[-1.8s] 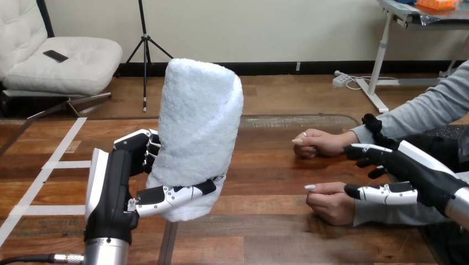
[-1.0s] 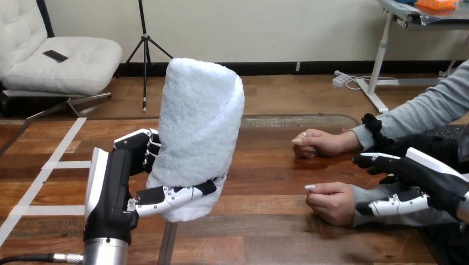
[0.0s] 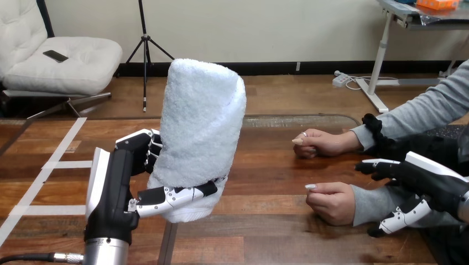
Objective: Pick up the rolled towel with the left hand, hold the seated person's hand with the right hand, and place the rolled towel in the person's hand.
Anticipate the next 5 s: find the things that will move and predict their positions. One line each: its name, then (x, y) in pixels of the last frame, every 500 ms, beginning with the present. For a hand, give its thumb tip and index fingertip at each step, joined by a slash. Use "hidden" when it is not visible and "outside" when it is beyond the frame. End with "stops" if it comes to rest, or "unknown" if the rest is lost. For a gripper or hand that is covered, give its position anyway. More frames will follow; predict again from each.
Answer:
right robot hand: (368, 232)/(355, 167) (368, 235)/(353, 170) (364, 231)/(347, 171) (365, 232)/(348, 176) (365, 233)/(350, 181) (365, 233)/(352, 184) (366, 231)/(353, 183) (367, 230)/(355, 184) (367, 229)/(358, 184) (368, 227)/(361, 185) (367, 225)/(364, 186)

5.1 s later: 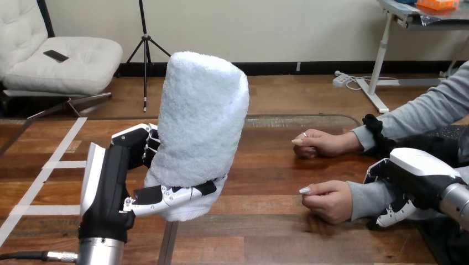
right robot hand: (367, 225)/(364, 186) (366, 221)/(365, 186) (364, 219)/(365, 185) stops
person's left hand: (299, 191)/(305, 203) (298, 193)/(304, 204) (295, 193)/(303, 205) (294, 195)/(301, 206) (292, 195)/(300, 206) (292, 195)/(299, 206) stops

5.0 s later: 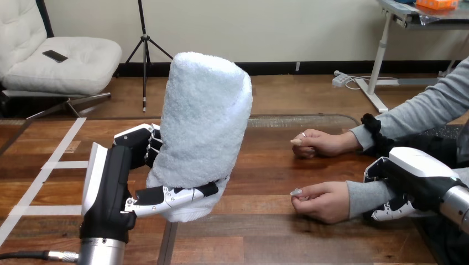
white rolled towel: (201, 136) (201, 136) (202, 136) (201, 138) (201, 141) (201, 143) (203, 141) (203, 139) (203, 139) (204, 141) (206, 145)
left robot hand: (218, 187)/(186, 146) (218, 187)/(186, 146) (218, 187)/(187, 146) (218, 189)/(187, 148) (217, 190)/(187, 150) (217, 191)/(187, 152) (216, 187)/(189, 148) (214, 183)/(191, 146) (213, 180)/(191, 146) (213, 179)/(193, 148) (215, 182)/(197, 152)
right robot hand: (361, 217)/(365, 184) (360, 213)/(363, 181) (357, 205)/(361, 173) (352, 201)/(356, 168) (347, 197)/(351, 163) (342, 193)/(347, 158) (340, 193)/(345, 158) (339, 193)/(343, 157) (338, 191)/(343, 156) stops
person's left hand: (290, 193)/(295, 207) (288, 190)/(293, 204) (284, 177)/(289, 192) (279, 173)/(283, 189) (275, 169)/(276, 185) (270, 165)/(269, 182) (267, 165)/(257, 187) (266, 165)/(251, 193) (267, 160)/(249, 191) (267, 152)/(246, 182) (268, 150)/(246, 181)

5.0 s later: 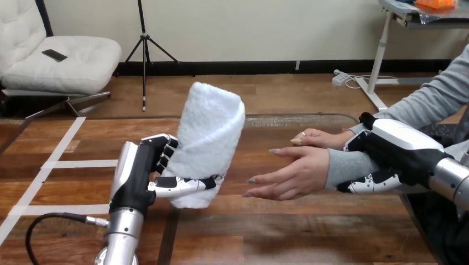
white rolled towel: (206, 145) (212, 147) (218, 145) (225, 142) (239, 147) (253, 152) (256, 153) (258, 153) (260, 153) stops
left robot hand: (215, 182)/(197, 152) (219, 185)/(203, 153) (225, 183)/(209, 150) (232, 181)/(215, 148) (246, 186)/(230, 153) (260, 192)/(244, 157) (264, 192)/(247, 158) (267, 193)/(249, 159) (270, 193)/(251, 159) stops
right robot hand: (337, 187)/(344, 154) (336, 185)/(344, 152) (336, 183)/(344, 150) (335, 181)/(344, 148) (335, 177)/(347, 143) (336, 173)/(349, 138) (334, 168)/(347, 135) stops
person's left hand: (268, 150)/(246, 181) (269, 148)/(245, 179) (268, 145)/(245, 177) (267, 142)/(245, 174) (261, 143)/(245, 168) (254, 143)/(245, 162) (254, 130)/(246, 147) (252, 124)/(244, 138) (254, 123)/(247, 136) (255, 122)/(248, 135) (256, 121)/(250, 134)

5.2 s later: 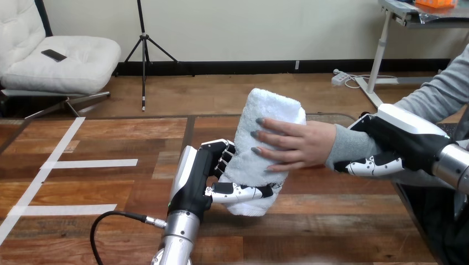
white rolled towel: (262, 152) (265, 149) (265, 149) (266, 148) (269, 149) (272, 149) (270, 151) (268, 151) (269, 148) (269, 149) (271, 153)
left robot hand: (273, 191)/(254, 157) (274, 189)/(255, 154) (275, 188)/(256, 154) (276, 187)/(256, 153) (279, 182)/(259, 148) (282, 177)/(262, 144) (281, 162)/(256, 132) (279, 150)/(250, 123) (277, 149)/(248, 121) (274, 149)/(246, 120) (272, 146)/(244, 119)
right robot hand: (334, 166)/(347, 132) (335, 165)/(348, 132) (335, 165)/(348, 131) (336, 165)/(349, 131) (335, 164)/(349, 131) (335, 163)/(349, 130) (334, 163)/(348, 130) (333, 162)/(348, 128) (333, 158)/(348, 125) (332, 154)/(346, 123) (331, 153)/(342, 124)
person's left hand: (256, 121)/(251, 133) (258, 119)/(252, 132) (258, 117)/(252, 131) (259, 116)/(253, 130) (258, 117)/(253, 131) (258, 118)/(254, 132) (269, 120)/(256, 123) (277, 120)/(256, 116) (277, 118)/(256, 114) (278, 120)/(256, 116) (279, 126)/(257, 124)

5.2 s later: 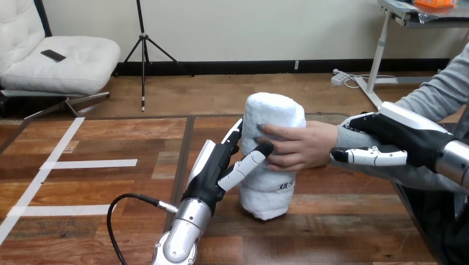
white rolled towel: (271, 155) (272, 156) (273, 158) (273, 159) (273, 159) (274, 159) (275, 160) (276, 159) (279, 157) (283, 153) (287, 149)
left robot hand: (271, 144)/(243, 119) (263, 146)/(240, 120) (255, 147)/(238, 121) (245, 147)/(233, 120) (225, 146)/(218, 114) (195, 148)/(195, 110) (164, 146)/(172, 102) (154, 148)/(165, 91) (146, 148)/(159, 82) (140, 148)/(153, 77) (134, 147)/(147, 72)
right robot hand: (331, 153)/(341, 124) (330, 147)/(335, 122) (330, 141)/(329, 119) (330, 133)/(324, 113) (333, 114)/(320, 92) (340, 95)/(316, 67) (349, 90)/(312, 50) (356, 91)/(306, 45) (360, 101)/(298, 50) (359, 125)/(289, 71) (358, 150)/(280, 92)
person's left hand: (279, 128)/(257, 127) (280, 129)/(258, 128) (281, 131)/(258, 130) (282, 132)/(259, 131) (282, 132)/(260, 131) (283, 132)/(261, 132) (284, 132)/(263, 132) (285, 132)/(263, 132) (287, 131)/(265, 131) (291, 128)/(269, 129) (295, 124)/(273, 126)

